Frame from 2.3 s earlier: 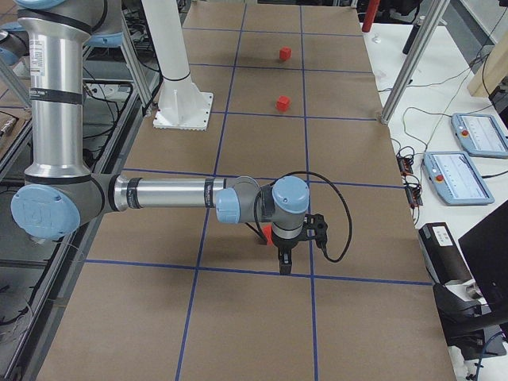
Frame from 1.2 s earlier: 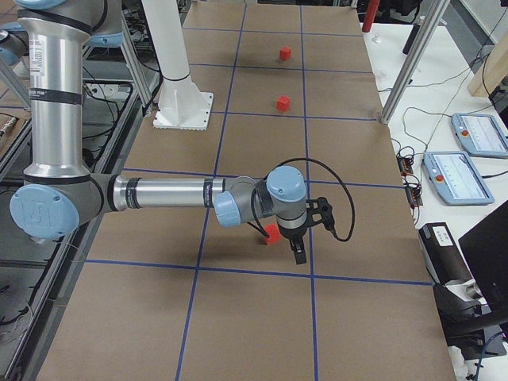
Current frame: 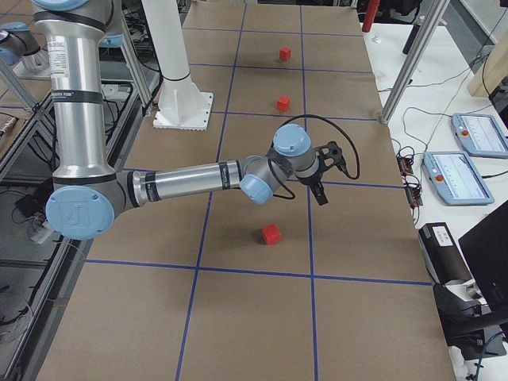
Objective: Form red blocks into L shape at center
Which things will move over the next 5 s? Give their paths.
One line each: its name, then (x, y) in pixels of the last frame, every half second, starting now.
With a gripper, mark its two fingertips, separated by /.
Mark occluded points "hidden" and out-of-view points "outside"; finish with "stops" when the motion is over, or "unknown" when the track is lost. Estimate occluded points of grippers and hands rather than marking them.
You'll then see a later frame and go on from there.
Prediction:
red cube: (283, 103) (283, 103) (283, 103) (283, 103) (283, 103) (283, 103) (283, 103) (283, 103) (282, 103) (280, 102) (271, 105)
robot's right gripper: (314, 177)/(324, 200) (313, 130)/(318, 150) (300, 104)/(300, 120) (294, 86)/(289, 97) (290, 87)/(283, 96) (288, 93)/(281, 101) (286, 95)/(279, 103) (285, 97)/(279, 104) (284, 98)/(281, 104) (280, 97)/(279, 103) (269, 99)/(268, 105)

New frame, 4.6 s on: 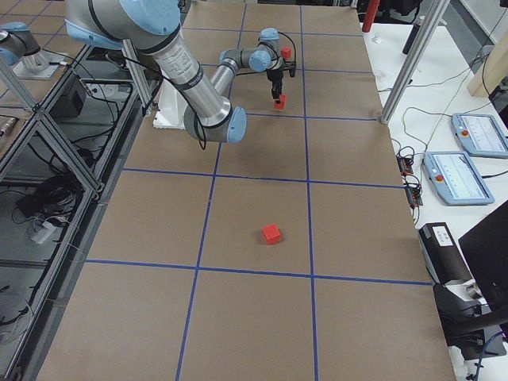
red cube: (279, 102) (270, 105) (261, 109) stops
robot's left gripper: outside outside outside outside outside outside outside outside/(299, 4) (305, 7)/(300, 13) stops
robot's right gripper: (280, 97)/(278, 103) (268, 100)/(267, 106) (261, 104)/(261, 110) (263, 104)/(262, 110) (265, 104)/(265, 111) (266, 99)/(266, 110) (275, 94)/(275, 106) (297, 103)/(300, 116) (309, 142)/(316, 157) (297, 188)/(306, 206) (289, 213)/(298, 233)

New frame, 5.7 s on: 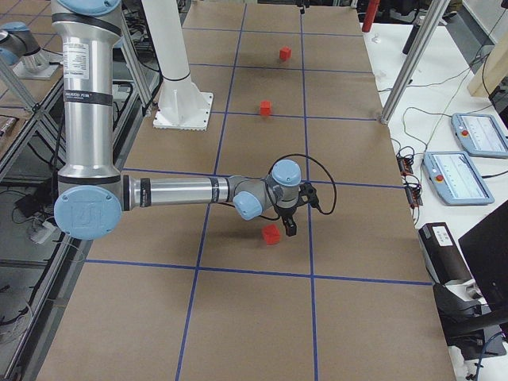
red cube: (271, 234) (271, 235) (271, 236) (270, 234) (279, 208) (291, 171) (299, 136) (288, 113) (282, 110) (276, 106) (275, 107)
robot's right gripper: (281, 212)/(289, 233) (276, 218)/(284, 238) (272, 222)/(279, 242) (271, 224)/(277, 241) (277, 215)/(282, 227) (302, 168)/(307, 179) (302, 128)/(305, 138) (289, 107)/(289, 115) (279, 101)/(278, 108) stops

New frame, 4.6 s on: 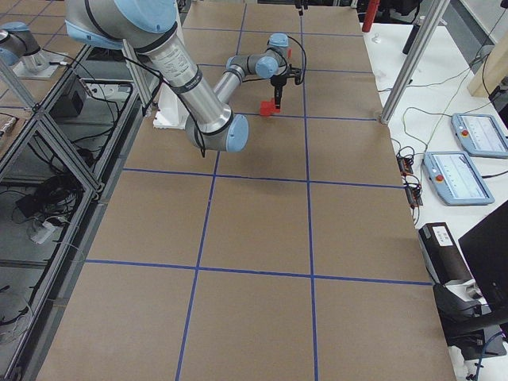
robot's left gripper: (305, 11)/(300, 16) (304, 11)/(299, 16) (304, 11)/(299, 16) (304, 11)/(299, 16) (304, 11)/(299, 16) (304, 11)/(299, 16) (304, 11)/(299, 16) (304, 11)/(299, 16) (304, 12)/(299, 17) (300, 23)/(295, 28) (293, 37)/(287, 44)
robot's right gripper: (278, 102)/(278, 108) (279, 104)/(278, 110) (277, 105)/(277, 111) (277, 104)/(276, 111) (277, 104)/(276, 111) (277, 105)/(276, 111) (276, 104)/(275, 111) (276, 101)/(276, 112) (293, 99)/(292, 111) (313, 112)/(316, 126) (321, 136)/(328, 152)

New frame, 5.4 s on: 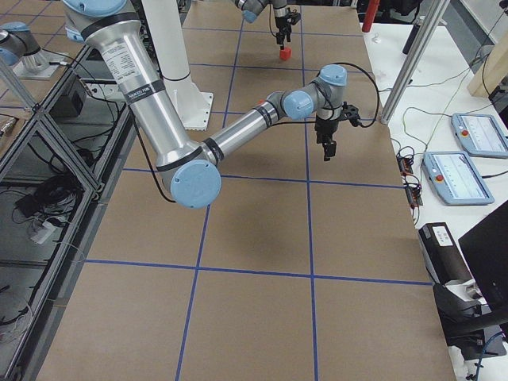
red cube: (285, 53) (285, 53) (287, 54) (290, 55) (292, 56) (292, 56) (291, 57) (286, 66) (278, 79) (278, 86) (280, 90)
robot's left gripper: (287, 43)/(281, 50) (287, 45)/(280, 52) (287, 47)/(281, 54) (286, 50)/(281, 54) (294, 53)/(288, 56) (299, 51)/(293, 54) (297, 53)/(289, 55) (291, 60)/(281, 61) (282, 77)/(272, 75) (279, 93)/(269, 92) (282, 92)/(272, 91)
robot's right gripper: (319, 144)/(326, 160) (319, 145)/(326, 161) (319, 146)/(326, 162) (318, 146)/(326, 162) (318, 147)/(325, 163) (318, 147)/(325, 163) (318, 147)/(325, 163) (317, 148)/(324, 164) (317, 149)/(323, 166) (314, 156)/(321, 173) (314, 156)/(321, 173)

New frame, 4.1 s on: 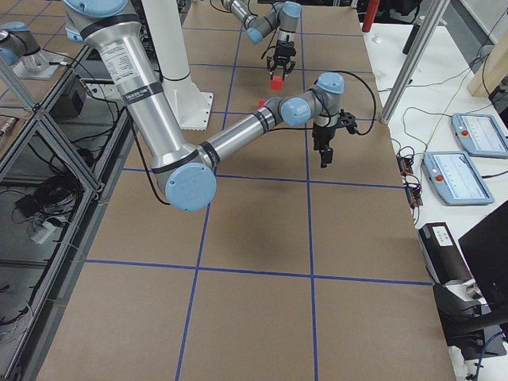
red cube: (276, 83) (278, 87) (280, 90) (282, 89) (275, 96) stops
robot's left gripper: (280, 83)/(270, 81) (279, 94)/(269, 93) (284, 89)/(274, 88) (285, 88)/(275, 87) (278, 95)/(268, 94) stops

